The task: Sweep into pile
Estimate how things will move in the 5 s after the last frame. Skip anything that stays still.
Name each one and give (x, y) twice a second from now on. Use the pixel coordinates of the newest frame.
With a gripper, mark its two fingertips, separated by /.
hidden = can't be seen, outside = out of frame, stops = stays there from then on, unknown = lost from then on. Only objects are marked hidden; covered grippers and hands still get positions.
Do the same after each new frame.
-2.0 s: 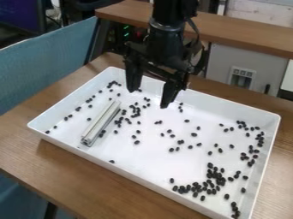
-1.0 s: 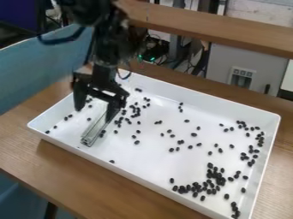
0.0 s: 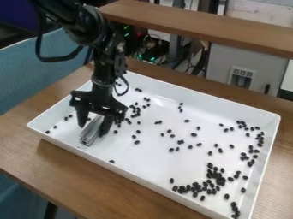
silver aluminum bar: (98, 123) (103, 116) (136, 122) (201, 142) (224, 151) (236, 156) (245, 158) (218, 147) (176, 129) (165, 122) (154, 115)
black beans: (189, 149) (189, 149) (189, 149) (189, 149) (189, 149) (189, 149) (189, 149) (185, 147) (175, 144) (169, 142) (163, 141)
black robot gripper: (81, 127)/(101, 136) (93, 120)/(109, 126) (127, 124)/(143, 130) (191, 145)/(206, 151) (212, 154)/(228, 159) (223, 159)/(241, 164) (231, 159)/(250, 164) (207, 149)/(224, 154) (164, 131)/(178, 136) (154, 124)/(168, 128) (143, 117)/(157, 121)

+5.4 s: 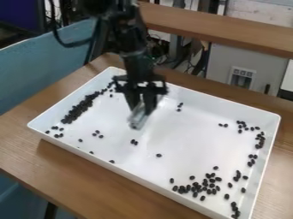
silver aluminum bar: (146, 109) (170, 131) (195, 153) (220, 176) (180, 163) (124, 141) (106, 128) (146, 126) (186, 124) (233, 143) (246, 147)
black beans: (158, 140) (158, 140) (158, 140) (158, 140) (148, 137) (137, 132) (129, 130) (128, 129) stops
black robot gripper: (135, 111)/(148, 115) (158, 133)/(174, 138) (182, 156)/(200, 162) (206, 179)/(226, 185) (166, 166)/(183, 172) (109, 144)/(124, 150) (92, 130)/(105, 136) (133, 129)/(146, 134) (174, 127)/(187, 132) (220, 146)/(235, 151) (232, 149)/(248, 153)

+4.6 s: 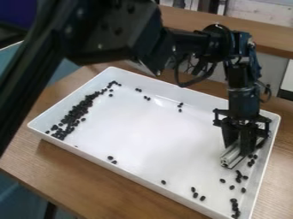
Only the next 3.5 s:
silver aluminum bar: (242, 147) (240, 143) (206, 127) (173, 110) (155, 109) (144, 113) (143, 122) (143, 131)
black robot gripper: (229, 150)/(245, 155) (226, 146)/(241, 150) (193, 131)/(208, 132) (160, 116)/(174, 115) (143, 115)/(157, 114) (132, 117)/(147, 117) (130, 122)/(151, 126) (129, 127)/(154, 134)

